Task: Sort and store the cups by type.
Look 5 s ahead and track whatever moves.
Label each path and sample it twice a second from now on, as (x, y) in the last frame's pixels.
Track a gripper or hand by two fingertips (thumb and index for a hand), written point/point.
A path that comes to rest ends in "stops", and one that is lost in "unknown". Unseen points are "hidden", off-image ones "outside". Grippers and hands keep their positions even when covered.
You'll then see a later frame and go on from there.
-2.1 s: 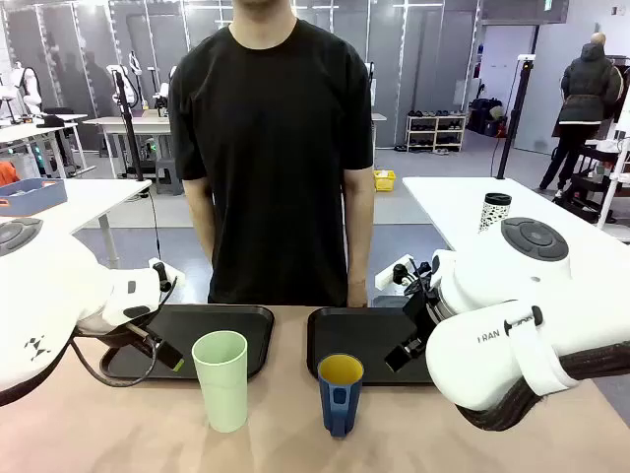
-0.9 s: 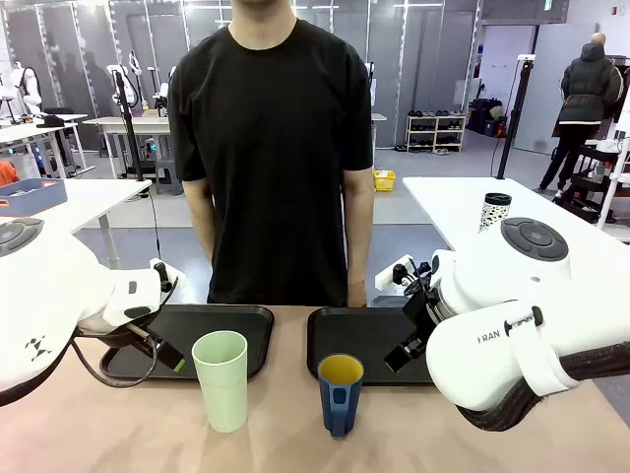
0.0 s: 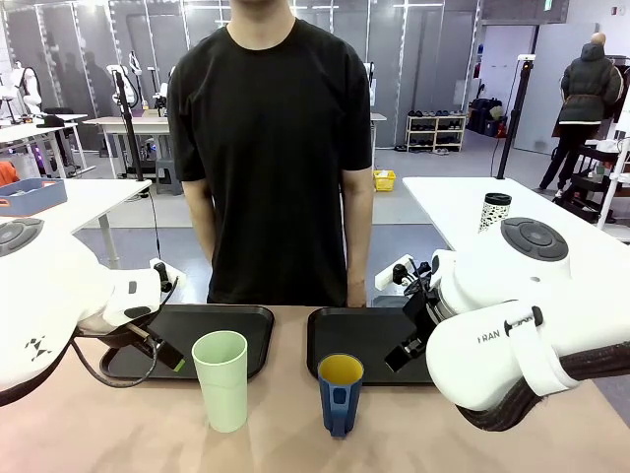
hand on the left: outside outside outside outside outside outside outside outside (208, 275)/(204, 281) (201, 173)/(186, 157) (224, 271)/(209, 307)
hand on the right: (349, 308)/(355, 316) (348, 308)/(354, 316) (348, 308)/(354, 316) (349, 308)/(355, 316) (349, 307)/(355, 315) (349, 306)/(355, 314) (348, 306)/(354, 314) (348, 306)/(354, 314) (348, 306)/(353, 314) (344, 303)/(349, 310) (334, 292)/(337, 299)
robot's left gripper: (180, 366)/(149, 344) (169, 338)/(135, 318) (169, 292)/(128, 270) (174, 276)/(132, 249) (134, 274)/(91, 250) (107, 306)/(65, 293) (117, 297)/(77, 290) stops
robot's right gripper: (425, 340)/(391, 365) (427, 320)/(391, 343) (428, 257)/(385, 287) (428, 244)/(385, 278) (473, 249)/(429, 276) (513, 289)/(467, 303) (514, 307)/(468, 314) stops

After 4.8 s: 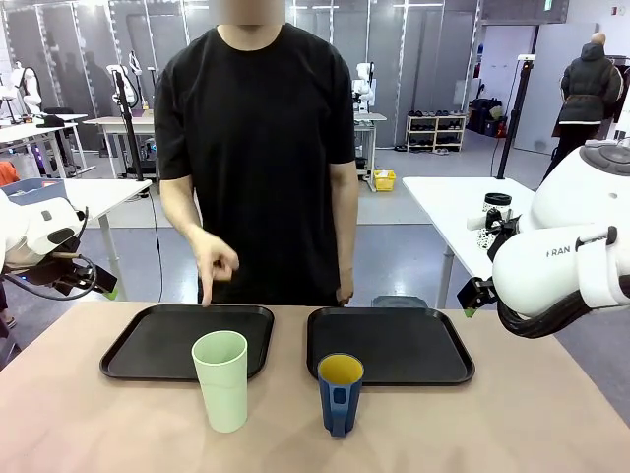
hand on the left: (224, 271)/(206, 305) (222, 270)/(215, 308) (220, 272)/(213, 310) (229, 269)/(218, 308) (232, 269)/(220, 308) (234, 270)/(222, 309) stops
hand on the right: (339, 300)/(343, 305) (326, 282)/(328, 290) (329, 286)/(331, 293) (343, 296)/(346, 302) (347, 298)/(350, 304) stops
robot's left gripper: (114, 296)/(73, 290) (114, 296)/(73, 290) (113, 296)/(76, 284) (81, 311)/(67, 281) (57, 327)/(59, 290) (61, 325)/(61, 288) (69, 365)/(77, 327) (73, 423)/(97, 383) (110, 409)/(133, 370) (124, 402)/(150, 367) (127, 399)/(152, 366)

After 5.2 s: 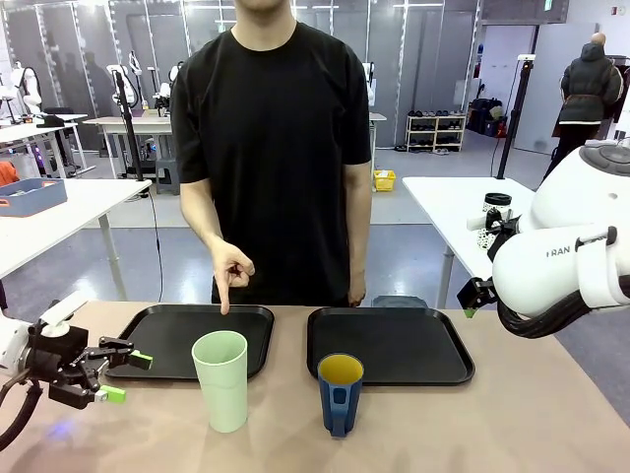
hand on the left: (237, 273)/(224, 313) (239, 273)/(226, 313) (240, 273)/(227, 314) (240, 273)/(229, 314) (241, 273)/(230, 314) (241, 273)/(230, 314) (242, 273)/(231, 314) (242, 273)/(231, 313) (242, 273)/(231, 313) (242, 273)/(231, 314) (239, 275)/(237, 287)
robot's left gripper: (127, 399)/(152, 366) (140, 400)/(163, 369) (164, 394)/(185, 360) (192, 388)/(210, 355) (196, 389)/(214, 356) (196, 393)/(215, 359) (202, 402)/(224, 367) (213, 406)/(236, 371) (232, 406)/(253, 371) (243, 401)/(257, 377) (249, 392)/(253, 385)

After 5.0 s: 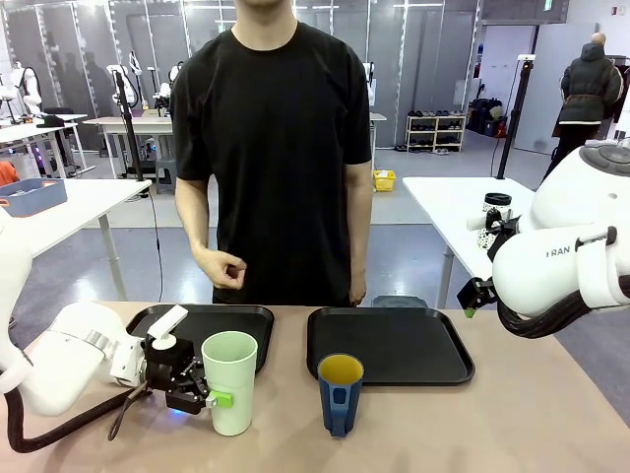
light green cup: (230, 381) (219, 370) (186, 348) (185, 349) (185, 349) (185, 349) (185, 349) (185, 349) (183, 343) (179, 312) (179, 275)
hand on the left: (239, 275)/(237, 287) (208, 302)/(202, 311) (217, 303)/(211, 312) (217, 303)/(211, 312) (220, 295)/(211, 300) (216, 127)/(210, 123) (214, 254)/(198, 291) (216, 257)/(201, 293) (222, 258)/(208, 294) (226, 259)/(210, 295) (231, 259)/(215, 296)
hand on the right: (351, 301)/(354, 306) (350, 302)/(354, 307) (350, 302)/(354, 307) (350, 302)/(354, 307) (357, 301)/(361, 307) (360, 299)/(363, 305) (348, 285)/(349, 292) (353, 284)/(354, 291) (356, 290)/(357, 297) (360, 294)/(361, 300) (362, 295)/(364, 302)
robot's left gripper: (249, 392)/(253, 385) (225, 388)/(244, 359) (193, 369)/(213, 338) (192, 369)/(212, 339) (192, 369)/(212, 339) (192, 369)/(212, 339) (192, 369)/(212, 339) (192, 369)/(212, 339) (192, 369)/(212, 339) (183, 328)/(200, 300) (190, 284)/(203, 262)

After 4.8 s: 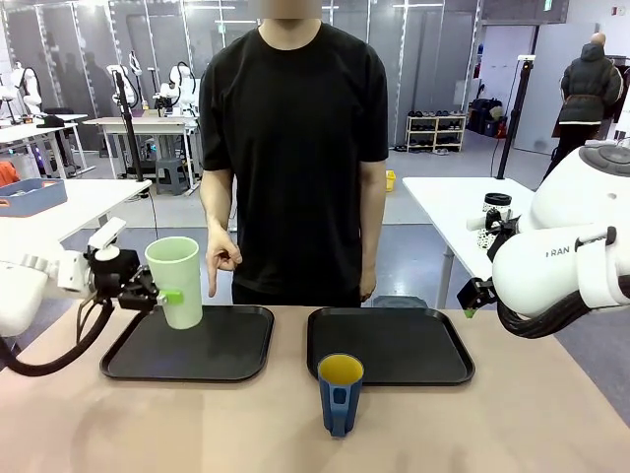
light green cup: (177, 281) (182, 265) (183, 265) (181, 281) (182, 298) (184, 305) stops
hand on the left: (227, 259)/(212, 297) (235, 258)/(220, 295) (237, 256)/(223, 293) (240, 257)/(227, 293) (239, 257)/(227, 294) (240, 258)/(226, 294) (245, 271)/(236, 291) (243, 292)/(235, 302) (247, 301)/(239, 310) stops
robot's left gripper: (186, 296)/(201, 271) (191, 279)/(204, 258) (191, 280)/(204, 258) (189, 295)/(202, 274) (188, 314)/(202, 293) (190, 322)/(204, 299) (189, 322)/(204, 299) (184, 324)/(200, 300) (171, 319)/(186, 296) (151, 318)/(167, 295) (153, 318)/(169, 295)

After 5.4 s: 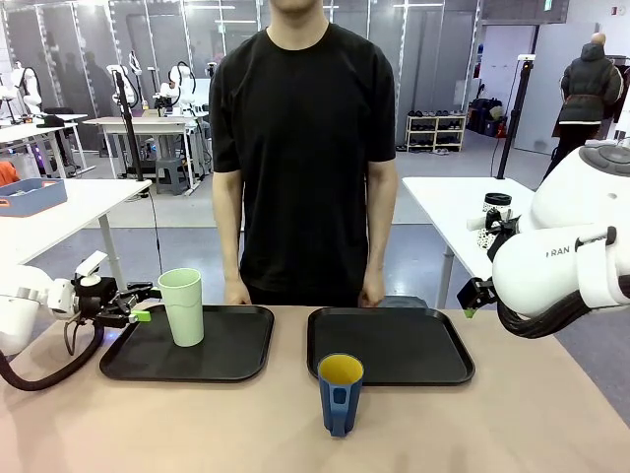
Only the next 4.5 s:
hand on the left: (248, 301)/(240, 310) (247, 301)/(239, 310) (241, 302)/(232, 310) (224, 301)/(214, 308) (224, 301)/(214, 308) (228, 301)/(217, 309) (231, 301)/(221, 309) (235, 301)/(225, 309) (238, 301)/(228, 310) (240, 302)/(231, 310)
hand on the right: (361, 301)/(368, 307) (334, 244)/(349, 268) (319, 248)/(343, 287) (304, 250)/(328, 286) (300, 250)/(323, 286) (301, 250)/(322, 285) (301, 249)/(322, 284) stops
robot's left gripper: (153, 318)/(168, 295) (113, 308)/(132, 286) (88, 309)/(107, 281) (72, 324)/(91, 294) stops
robot's right gripper: (513, 305)/(468, 313) (513, 305)/(468, 313) (513, 305)/(468, 313) (513, 305)/(468, 313) (513, 305)/(468, 313) (509, 302)/(465, 312) (521, 297)/(503, 333) (526, 296)/(532, 339) (524, 298)/(531, 341) (507, 341)/(524, 382)

